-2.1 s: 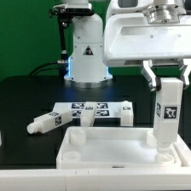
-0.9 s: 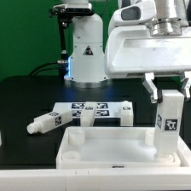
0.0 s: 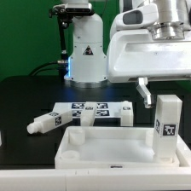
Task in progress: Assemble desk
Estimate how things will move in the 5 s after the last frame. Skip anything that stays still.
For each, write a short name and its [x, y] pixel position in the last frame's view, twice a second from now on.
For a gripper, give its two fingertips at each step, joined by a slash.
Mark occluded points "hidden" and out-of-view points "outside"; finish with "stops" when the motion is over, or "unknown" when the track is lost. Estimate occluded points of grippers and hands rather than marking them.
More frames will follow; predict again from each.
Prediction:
white square desk leg: [167, 130] [167, 130] [167, 130] [165, 130] [166, 131] [169, 131] [173, 131] [173, 131] [172, 131] stops
white desk tabletop: [117, 150] [117, 150] [117, 150] [118, 150] [119, 151] [120, 153] [122, 154] stops
gripper: [158, 106]/[189, 105] [152, 112]/outside [148, 111]/[182, 109] [156, 110]/[175, 110] [162, 110]/[176, 113] [165, 110]/[176, 113] [155, 106]/outside [152, 109]/outside [163, 108]/[181, 108] [164, 108]/[179, 110] [166, 107]/[177, 111]

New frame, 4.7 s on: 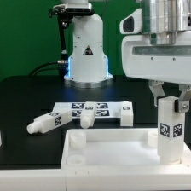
gripper: [165, 107]/[179, 110] [171, 107]/[178, 111] [160, 105]/[189, 112] [158, 107]/outside [160, 111]/outside [166, 111]/[184, 113] [168, 110]/[181, 114] [176, 111]/[179, 115] [161, 111]/outside [153, 112]/outside [156, 115]/[186, 115]

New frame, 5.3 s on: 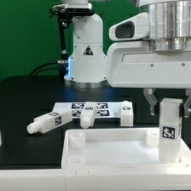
white square desk leg: [170, 133] [171, 133] [172, 134] [172, 134] [172, 134] [172, 134] [172, 134] [172, 134] [170, 134] [166, 135] [163, 134]
white desk tabletop: [121, 154] [122, 154] [122, 154] [122, 154] [122, 154] [122, 154] [122, 154] [122, 154] [120, 150] [117, 148] [116, 150]
gripper: [162, 114]/[180, 115] [162, 112]/[173, 116] [166, 112]/[171, 116] [173, 110]/[173, 118] [167, 111]/[189, 121] [157, 116]/outside [166, 119]/[185, 122] [170, 118]/[177, 123] [174, 118]/[175, 124] [172, 119]/[170, 124] [173, 106]/[174, 116]

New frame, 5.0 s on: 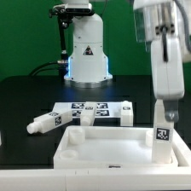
gripper: [173, 106]/[174, 116] [173, 103]/[176, 113] [174, 84]/outside [167, 86]/outside [142, 99]/[174, 101] [141, 100]/[175, 100] [122, 108]/[152, 106] [118, 107]/[147, 106] [116, 107]/[145, 106] [112, 111]/[140, 110] [113, 112]/[140, 112]

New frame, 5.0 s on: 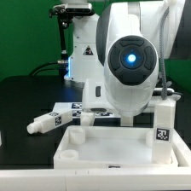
white square desk leg: [127, 114] [127, 114] [125, 114] [117, 98] [114, 96] [110, 94] [103, 91] [87, 93] [68, 99] [66, 108] [67, 115]
gripper: [113, 112]/[140, 112] [113, 114]/[139, 116] [117, 115]/[133, 116] [114, 102]/[126, 103] [105, 90]/[119, 89] [105, 74]/[121, 71] [95, 73]/[111, 71] [77, 69]/[94, 69] [60, 75]/[77, 75] [57, 83]/[75, 83] [58, 91]/[76, 92]

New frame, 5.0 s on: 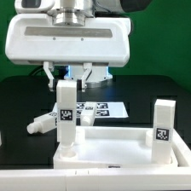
white square desk leg: [163, 134] [161, 133] [159, 133] [159, 133] [159, 133] [159, 133] [159, 133] [164, 132] [168, 128] stops
white desk tabletop: [116, 150] [114, 150] [113, 150] [113, 150] [113, 150] [113, 150] [113, 150] [117, 150] [120, 148] stops
white square desk leg: [67, 115] [67, 120] [67, 125] [67, 126] [66, 126] [65, 125] [65, 125] [69, 126] [77, 128] [76, 131] [75, 131]
gripper: [58, 91]/[76, 92] [58, 95]/[76, 96] [60, 99]/[77, 100] [56, 102]/[79, 104] [43, 101]/[82, 101] [55, 105]/[91, 99] [47, 110]/[85, 107] [59, 109]/[75, 109] [69, 110]/[76, 113] [75, 110]/[81, 115] [64, 111]/[93, 113]

